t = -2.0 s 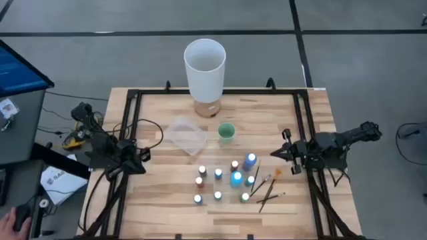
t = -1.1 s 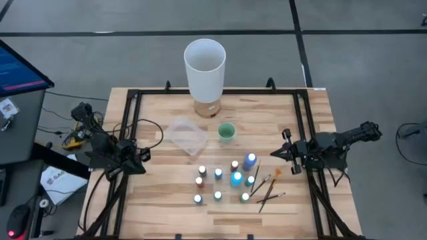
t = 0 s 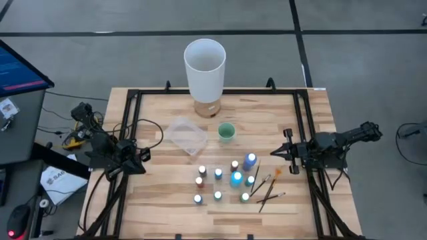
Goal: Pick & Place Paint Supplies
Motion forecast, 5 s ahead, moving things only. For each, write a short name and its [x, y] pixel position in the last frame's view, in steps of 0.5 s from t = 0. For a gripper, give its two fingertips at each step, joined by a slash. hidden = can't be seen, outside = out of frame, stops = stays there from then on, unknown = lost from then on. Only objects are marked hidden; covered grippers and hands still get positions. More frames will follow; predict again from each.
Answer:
robot's left gripper: [146, 172]/[145, 172] [146, 172]/[145, 172] [150, 163]/[150, 163] [155, 128]/[155, 129] [155, 127]/[155, 127] [178, 139]/[179, 145] [195, 137]/[197, 146] [200, 145]/[201, 155] [204, 161]/[201, 171] stops

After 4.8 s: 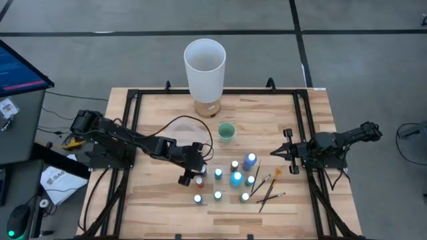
black paint bottle: [202, 171] [203, 170] [203, 170] [204, 168] [202, 154] [193, 129] [183, 119] [177, 119] stops
robot's left gripper: [205, 165]/[202, 174] [204, 164]/[201, 172] [204, 165]/[202, 171] [204, 166]/[203, 170] [207, 154]/[206, 158] [192, 122]/[194, 126] [178, 111]/[180, 114] [177, 116]/[179, 119] stops

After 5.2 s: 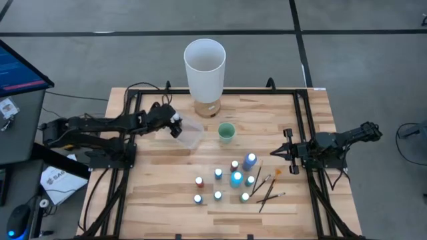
red paint bottle: [199, 182] [199, 182] [199, 182] [199, 182] [199, 182] [199, 181] [201, 179] [203, 176] [207, 171] [206, 159] [191, 136]
robot's left gripper: [174, 112]/[181, 119] [189, 126]/[191, 136] [200, 158]/[199, 171] [204, 174]/[201, 187] [204, 176]/[202, 188] [201, 173]/[199, 184] [201, 176]/[200, 181] [203, 172]/[203, 177] [206, 166]/[206, 171] [206, 158]/[206, 162] [187, 129]/[189, 133]

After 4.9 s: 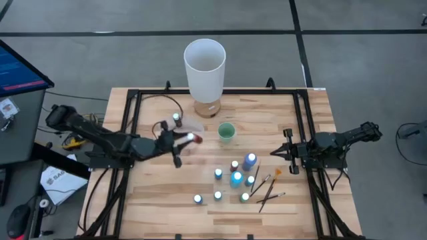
red paint bottle: [195, 138] [178, 126] [170, 127] [170, 124] [172, 125] [172, 125] [172, 126] [172, 127] [172, 127] hidden hidden
robot's left gripper: [191, 134]/[193, 138] [175, 122]/[178, 125] [168, 123]/[171, 125] [168, 121]/[171, 123] [170, 122]/[173, 124] [170, 122]/[173, 124] [169, 123]/[172, 125] [169, 123]/[173, 125] [169, 121]/[175, 125] [175, 117]/[181, 122] [182, 122]/[187, 129]

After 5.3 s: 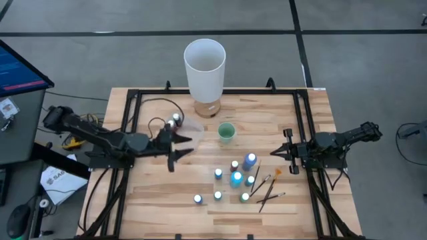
robot's left gripper: [192, 140]/[194, 148] [207, 156]/[207, 168] [219, 167]/[218, 180] [220, 165]/[219, 178] [220, 165]/[219, 178] [219, 165]/[218, 178] [218, 166]/[217, 178] [218, 167]/[217, 177] [218, 167]/[217, 178] [218, 166]/[218, 177] [218, 167]/[218, 172]

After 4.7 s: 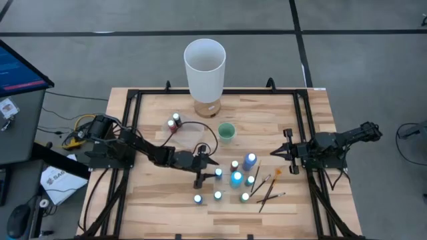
teal paint bottle: [218, 174] [218, 174] [218, 174] [218, 173] [218, 173] [218, 173] [218, 173] [219, 173] [219, 172] [218, 161] [195, 140]
robot's left gripper: [219, 165]/[218, 174] [218, 168]/[218, 172] [218, 166]/[218, 173] [219, 163]/[218, 175] [220, 165]/[219, 177] [220, 166]/[219, 178] [222, 168]/[220, 180] [222, 171]/[221, 177] [222, 170]/[222, 174] [220, 158]/[220, 163] [194, 131]/[196, 135]

